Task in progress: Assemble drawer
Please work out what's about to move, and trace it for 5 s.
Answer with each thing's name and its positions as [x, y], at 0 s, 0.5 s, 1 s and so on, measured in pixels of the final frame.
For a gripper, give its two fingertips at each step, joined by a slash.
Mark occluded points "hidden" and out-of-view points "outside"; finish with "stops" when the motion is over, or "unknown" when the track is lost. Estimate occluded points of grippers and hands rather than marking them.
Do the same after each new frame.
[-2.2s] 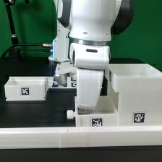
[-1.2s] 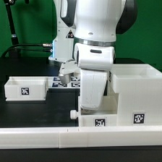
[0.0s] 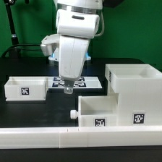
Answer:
white drawer with knob: [97, 115] [97, 115] [97, 115] [98, 115] [104, 115] [110, 115] [118, 115] [125, 115] [128, 115] stops
robot gripper: [68, 93]/[68, 82] [57, 101]/[59, 88] [53, 109]/[55, 95] [63, 115]/[65, 100] [72, 116]/[73, 101] [76, 114]/[77, 99] [73, 106]/[76, 92] [70, 99]/[76, 84] [67, 95]/[74, 81] [57, 90]/[70, 77] [41, 80]/[62, 72]

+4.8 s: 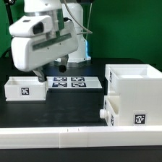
white drawer with knob: [26, 88] [26, 88] [26, 88] [26, 88] [26, 88] [27, 88] [28, 89] [32, 87] [44, 81] [50, 84] [56, 85]
robot gripper: [43, 81]/[62, 72] [37, 79]/[63, 72] [34, 81]/[62, 78] [35, 87]/[61, 86] [37, 89]/[57, 88] [40, 89]/[53, 89] [43, 89]/[52, 89] [48, 87]/[52, 87] [59, 79]/[63, 78] [59, 81]/[62, 79] [59, 82]/[61, 80]

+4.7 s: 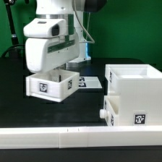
white drawer with knob: [52, 85] [58, 86] [63, 88] [69, 91] [78, 93] [84, 95] [87, 94] [89, 94] [91, 95] [98, 95] [103, 96]
robot gripper: [59, 81]/[62, 80] [58, 83]/[60, 81] [59, 85]/[60, 82] [64, 87]/[65, 84] [72, 90]/[72, 87] [77, 91]/[77, 88] [80, 91]/[80, 88] [81, 92]/[81, 89] [83, 92]/[83, 89] [89, 93]/[88, 90] [93, 94]/[91, 86]

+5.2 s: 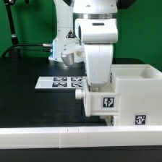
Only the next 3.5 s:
white drawer with knob: [105, 96] [105, 97] [105, 97] [105, 97] [109, 97] [123, 97] [129, 97] [132, 97]
robot gripper: [94, 94]/[91, 84] [84, 86]/[81, 77] [73, 78]/[72, 69] [67, 90]/[67, 79] [71, 98]/[71, 86] [86, 99]/[85, 87] [86, 96]/[87, 81] [85, 93]/[89, 78]

